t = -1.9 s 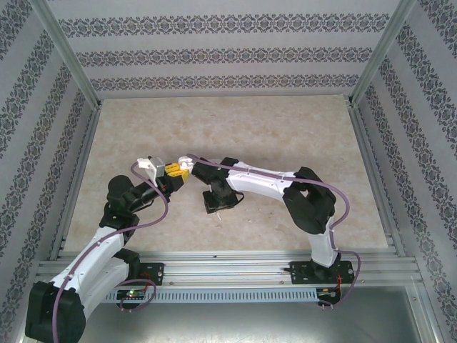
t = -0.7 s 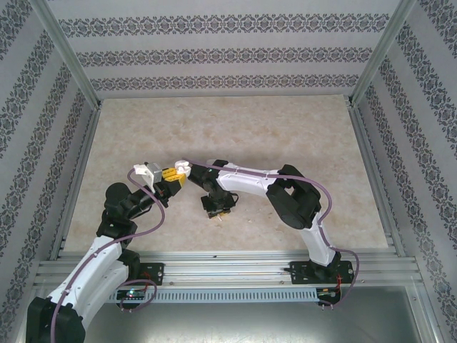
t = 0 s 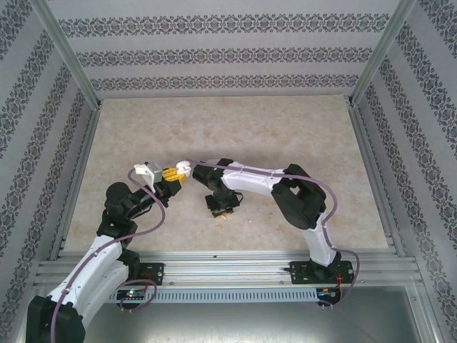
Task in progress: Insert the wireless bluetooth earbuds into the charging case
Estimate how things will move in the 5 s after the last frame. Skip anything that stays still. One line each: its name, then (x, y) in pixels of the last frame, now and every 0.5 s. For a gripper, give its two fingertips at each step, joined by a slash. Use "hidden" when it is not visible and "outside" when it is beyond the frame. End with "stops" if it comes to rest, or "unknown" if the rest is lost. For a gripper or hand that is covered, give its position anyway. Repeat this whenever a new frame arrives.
white charging case: (183, 169) (190, 168) (197, 167) (206, 169) (209, 167) (206, 165) stops
white earbud: (224, 217) hidden hidden hidden hidden hidden hidden hidden hidden hidden (210, 163)
robot's left gripper: (181, 172)/(183, 174) (187, 169)/(188, 171) (197, 169)/(199, 171) (204, 169)/(206, 172) (206, 167)/(207, 169) stops
robot's right gripper: (221, 215)/(224, 214) (228, 190)/(230, 190) (232, 177)/(234, 177) (227, 172)/(229, 172) (216, 164)/(218, 164) (207, 163)/(209, 163) (207, 158)/(209, 159) (206, 157)/(208, 157) (211, 151)/(213, 151) (210, 151)/(212, 151) (211, 156)/(213, 156)

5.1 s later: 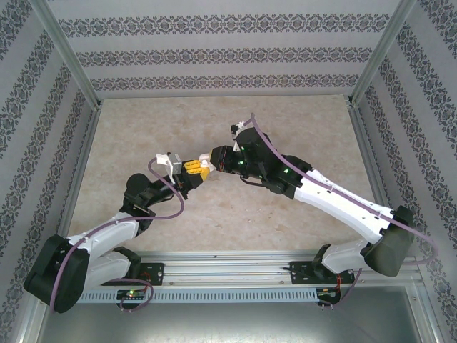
robot's right gripper: (211, 156)/(213, 156) (207, 156)/(209, 157) (209, 158)/(210, 159) (209, 161)/(211, 162) (209, 162)/(211, 163) (210, 161)/(212, 162) (211, 161)/(213, 161) (210, 162)/(212, 162) (209, 164)/(212, 165) (207, 163)/(217, 165) (222, 151)/(231, 154)

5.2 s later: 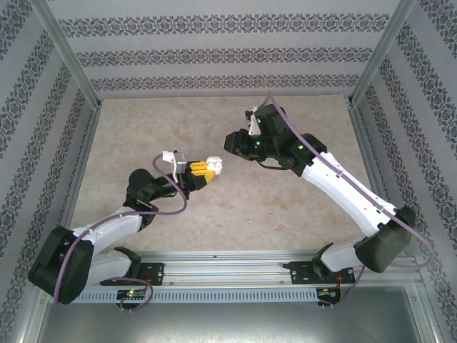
white charging case: (214, 166) (219, 166) (218, 163) (198, 155) (212, 182) (212, 185) (213, 188) stops
robot's left gripper: (212, 167)/(213, 170) (217, 165)/(218, 168) (218, 162)/(219, 164) (192, 157)/(194, 157) (212, 186)/(214, 185) (208, 188)/(216, 187) (181, 162)/(201, 163) (154, 156)/(178, 160) (140, 162)/(164, 165) (138, 158)/(162, 160) (138, 158)/(162, 160)
robot's right gripper: (224, 146)/(229, 148) (218, 156)/(221, 158) (229, 157)/(233, 158) (268, 154)/(277, 156) (281, 157)/(292, 160) (287, 155)/(313, 159) (300, 165)/(326, 167) (302, 161)/(326, 164) (301, 155)/(325, 158) stops

